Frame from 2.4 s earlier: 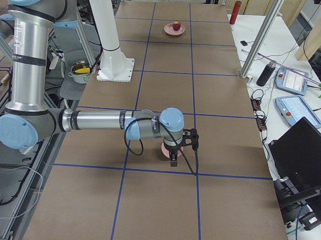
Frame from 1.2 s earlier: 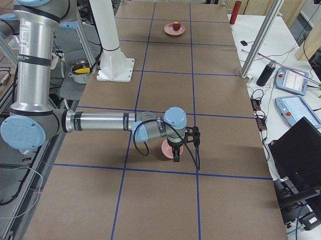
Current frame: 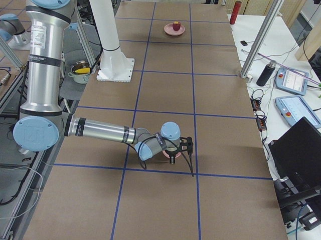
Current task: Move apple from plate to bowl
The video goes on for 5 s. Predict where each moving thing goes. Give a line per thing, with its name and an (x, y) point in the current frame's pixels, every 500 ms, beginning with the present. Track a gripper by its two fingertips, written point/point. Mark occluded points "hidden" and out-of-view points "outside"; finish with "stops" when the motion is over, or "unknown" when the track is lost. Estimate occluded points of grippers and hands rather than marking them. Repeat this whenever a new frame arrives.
pink bowl: (172, 149) (182, 127) (189, 105) (183, 88) (176, 72) (173, 67) (172, 67) hidden hidden hidden (172, 67)
robot's left gripper: outside outside outside outside outside outside outside outside outside (181, 5)/(178, 9) (177, 18)/(176, 22)
robot's right gripper: (173, 154)/(173, 160) (179, 143)/(179, 144) (189, 107)/(189, 108) (183, 78)/(183, 78) (174, 70)/(173, 71) (170, 72)/(170, 72) (171, 70)/(170, 72) (186, 65)/(185, 73) (205, 89)/(207, 100) (197, 126)/(202, 140) (182, 146)/(187, 162)

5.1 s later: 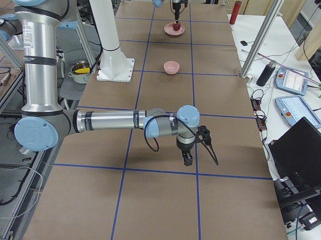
red apple: (177, 26) (177, 26) (177, 26) (177, 26) (177, 26) (177, 25) (181, 26) (182, 34) (178, 46) (173, 59) (171, 65)
robot's left gripper: (175, 20)/(174, 25) (174, 23)/(173, 28) (176, 25)/(174, 30) (175, 26)/(174, 31) (175, 27)/(173, 32) (175, 27)/(173, 31) (180, 25)/(179, 30) (178, 36)/(178, 41) (173, 52)/(174, 58) (172, 62)/(172, 68) (169, 65)/(169, 70)

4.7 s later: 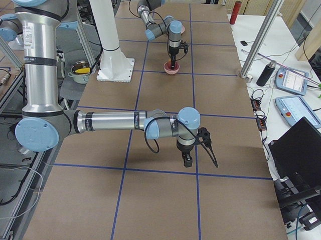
robot's left gripper: (170, 64)/(170, 70) (169, 64)/(169, 70) (170, 61)/(170, 67) (175, 37)/(173, 43) (185, 8)/(182, 13) outside/(177, 1) outside stops

